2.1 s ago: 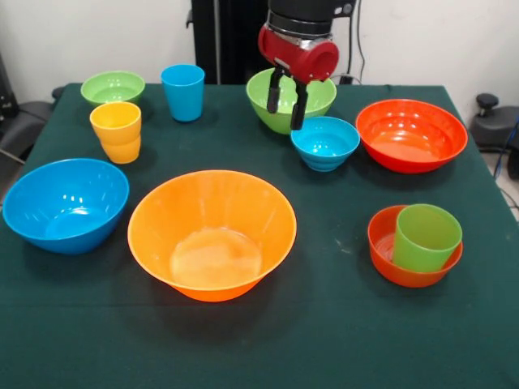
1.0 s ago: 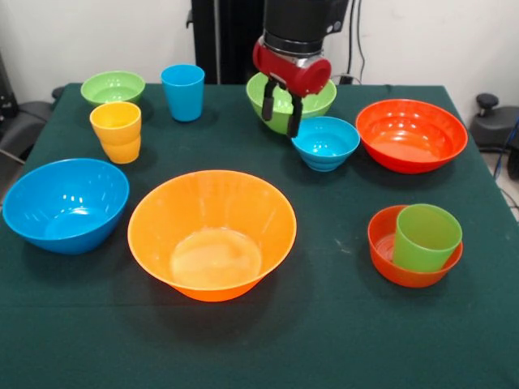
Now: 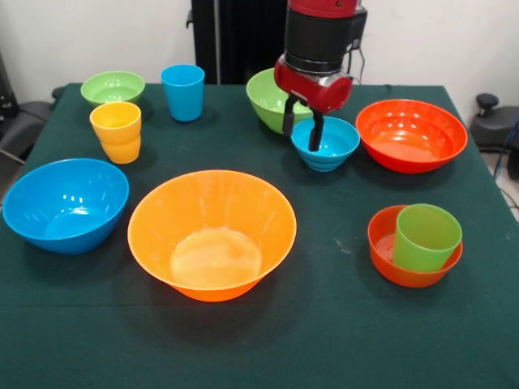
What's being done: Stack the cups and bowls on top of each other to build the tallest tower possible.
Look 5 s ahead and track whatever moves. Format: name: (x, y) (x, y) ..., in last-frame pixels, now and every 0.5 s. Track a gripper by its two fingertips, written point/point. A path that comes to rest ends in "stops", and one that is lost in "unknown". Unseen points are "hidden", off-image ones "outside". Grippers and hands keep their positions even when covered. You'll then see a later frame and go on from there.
small blue bowl: (325, 143) (325, 143) (325, 143) (325, 143) (323, 142) (318, 140) (313, 138) (308, 129) (333, 91) (332, 101) (322, 152)
gripper: (309, 149)/(290, 137) (326, 151)/(306, 139) (345, 159)/(325, 148) (345, 167)/(326, 155) (349, 163)/(332, 150) (342, 158)/(327, 145) (326, 166)/(313, 153) (318, 149)/(316, 147) (345, 97)/(345, 97) (360, 80)/(360, 80) (333, 148)/(333, 148)

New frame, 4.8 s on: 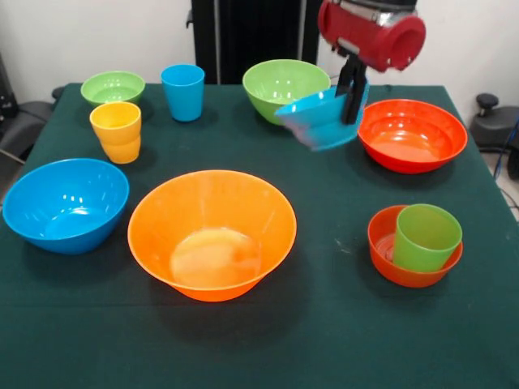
small blue bowl: (324, 118) (319, 186) (340, 173) (382, 165) (418, 185) (410, 206) (407, 220) (431, 227) (439, 221) (437, 210) (427, 201)
green cup: (427, 238) (427, 238) (427, 238) (427, 238) (427, 238) (427, 238) (414, 240) (420, 240) (417, 238) stops
gripper: (343, 115)/(343, 115) (332, 190)/(332, 190) (349, 192)/(349, 192) (377, 170)/(377, 170) (427, 204)/(427, 204) (408, 236)/(408, 236) (410, 248)/(410, 248) (434, 252)/(434, 252) (451, 252)/(451, 252) (441, 236)/(441, 236) (436, 230)/(436, 230)

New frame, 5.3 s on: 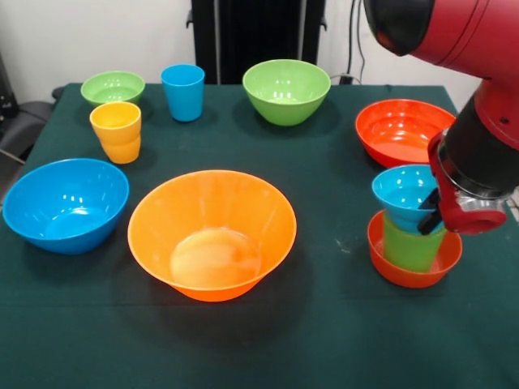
small blue bowl: (416, 198) (397, 191) (393, 189) (397, 189) (404, 195) (411, 204) (420, 214) stops
green cup: (414, 233) (403, 232) (399, 230) (400, 231) (405, 232) (411, 235) (416, 238) stops
gripper: (421, 227)/(421, 227) (396, 221)/(396, 221) (391, 218)/(391, 218) (392, 218)/(392, 218) (403, 223)/(403, 223) (414, 234)/(414, 234) (421, 243)/(421, 243) (421, 243)/(421, 243) (419, 243)/(419, 243) stops

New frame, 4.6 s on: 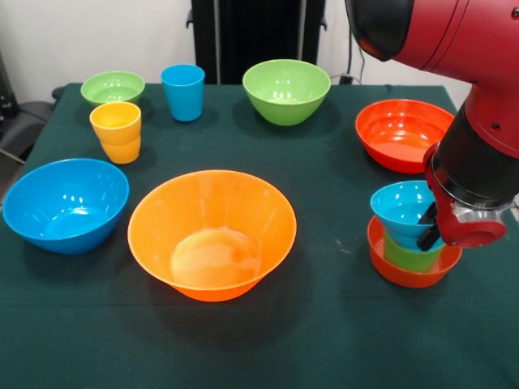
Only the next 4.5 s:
gripper: (417, 243)/(417, 243) (417, 242)/(417, 242) (417, 257)/(411, 226) (416, 257)/(410, 225) (416, 256)/(410, 225) (413, 257)/(406, 225) (402, 258)/(396, 225) (415, 246)/(408, 213) (446, 218)/(435, 185) (458, 171)/(447, 140)

